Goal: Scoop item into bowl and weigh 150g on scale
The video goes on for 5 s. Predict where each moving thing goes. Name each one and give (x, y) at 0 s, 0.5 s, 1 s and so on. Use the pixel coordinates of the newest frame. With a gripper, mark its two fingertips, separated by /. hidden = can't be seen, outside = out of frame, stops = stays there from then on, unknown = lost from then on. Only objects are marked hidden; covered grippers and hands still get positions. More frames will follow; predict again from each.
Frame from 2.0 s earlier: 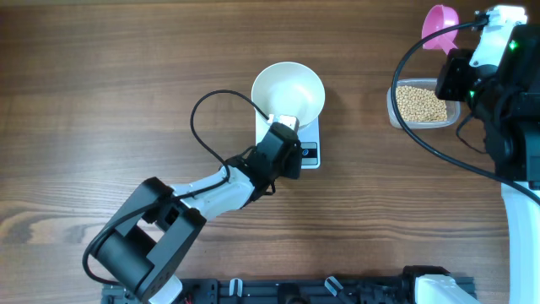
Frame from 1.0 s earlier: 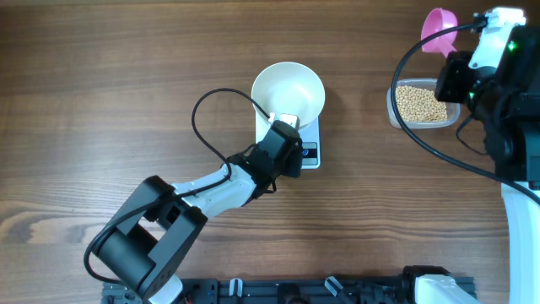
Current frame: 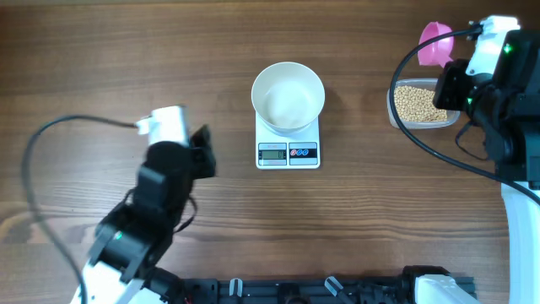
pink scoop: (438, 46) (433, 51) (432, 51) (432, 51) (433, 51) (436, 53) (440, 56) (445, 58) (442, 63) (442, 54) (443, 43)
robot's left gripper: (179, 132)/(205, 128) (129, 154)/(175, 137) (134, 155)/(180, 138) (142, 157)/(186, 143) stops
robot's right gripper: (448, 68)/(449, 68) (444, 71)/(445, 71) (444, 71)/(444, 71) (444, 71)/(444, 71) (444, 71)/(444, 71) (461, 57)/(461, 57) (465, 42)/(465, 42) (457, 66)/(457, 67) (446, 79)/(446, 79) (449, 70)/(450, 70) (450, 64)/(451, 64)

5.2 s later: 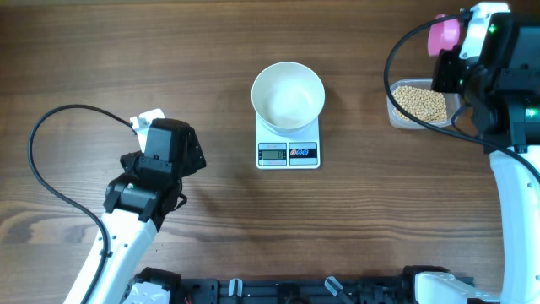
pink scoop: (444, 39) (436, 53) (429, 67) (429, 76) (456, 80) (438, 93) (435, 99) (437, 99) (439, 99) (441, 100) (441, 103)
robot's left gripper: (143, 158)/(187, 144) (143, 158)/(187, 144) (143, 157)/(187, 144) (161, 153)/(203, 141) (205, 127)/(244, 133) stops
robot's right gripper: (453, 52)/(454, 52) (453, 52)/(454, 52) (441, 81)/(441, 81) (439, 88)/(440, 88) (466, 92)/(467, 92) (452, 95)/(452, 95) (451, 98)/(451, 98) (454, 96)/(454, 96) (457, 96)/(458, 96) (454, 96)/(454, 96) (449, 101)/(450, 101)

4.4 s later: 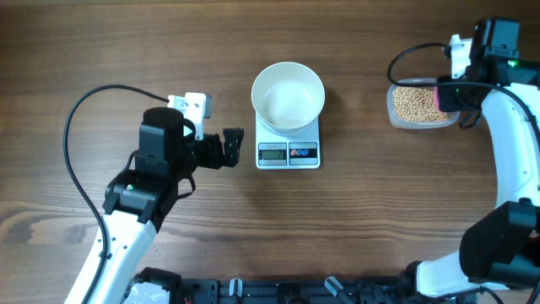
pink scoop: (441, 99) (441, 102) (437, 103) (432, 103) (428, 103) (426, 103) (424, 103) (424, 103) (425, 103) (428, 104) (432, 104)
robot's right gripper: (455, 96)/(455, 96) (451, 100)/(452, 100) (443, 104)/(444, 104) (434, 107)/(434, 107) (424, 106)/(424, 106) (430, 106)/(430, 106) (426, 107)/(426, 107) (429, 113)/(430, 113) (437, 113)/(438, 113) (444, 118)/(445, 118) (443, 119)/(444, 119)

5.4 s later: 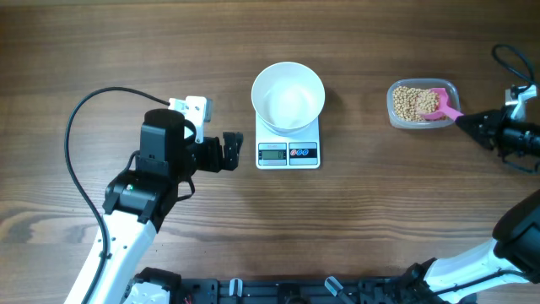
pink scoop: (435, 104) (438, 100) (435, 91) (417, 81) (356, 79) (313, 79) (300, 75) (296, 84) (293, 85) (291, 87) (288, 87)
robot's right gripper: (458, 121)/(458, 121) (461, 118)/(461, 119) (460, 112)/(460, 112) (448, 103)/(448, 103) (383, 98)/(383, 98) (341, 95)/(341, 95) (320, 88)/(320, 88) (312, 94)/(312, 94) (312, 96)/(312, 95) (305, 91)/(305, 91) (296, 93)/(297, 92)

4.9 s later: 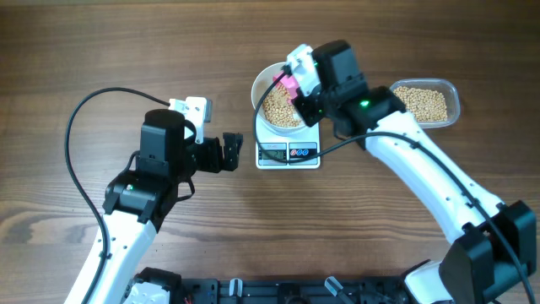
pink scoop: (288, 87) (288, 89) (285, 87) (289, 60) (292, 32) (326, 24) (360, 16) (374, 13) (371, 13) (379, 23) (420, 70)
robot's left gripper: (201, 132)/(241, 138) (180, 140)/(223, 142) (163, 144)/(208, 139) (210, 155)/(246, 171) (214, 148)/(250, 166) (222, 142)/(256, 158) (221, 143)/(259, 156) stops
robot's right gripper: (300, 92)/(300, 91) (298, 91)/(299, 91) (294, 92)/(294, 92) (300, 58)/(300, 58) (313, 50)/(313, 50) (368, 29)/(368, 29) (385, 28)/(386, 28) (392, 29)/(392, 29) (389, 30)/(390, 30) (407, 31)/(407, 31) (470, 88)/(470, 88)

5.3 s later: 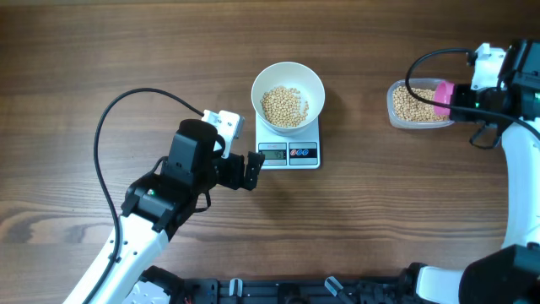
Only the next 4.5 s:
pink scoop: (445, 99) (439, 100) (434, 102) (427, 105) stops
robot's right gripper: (460, 101)/(460, 101) (462, 100)/(463, 100) (450, 100)/(451, 100) (428, 108)/(428, 108) (418, 110)/(418, 110) (427, 109)/(428, 110) (432, 109)/(432, 109) (434, 108)/(434, 108) (437, 108)/(438, 108) (440, 112)/(440, 113)

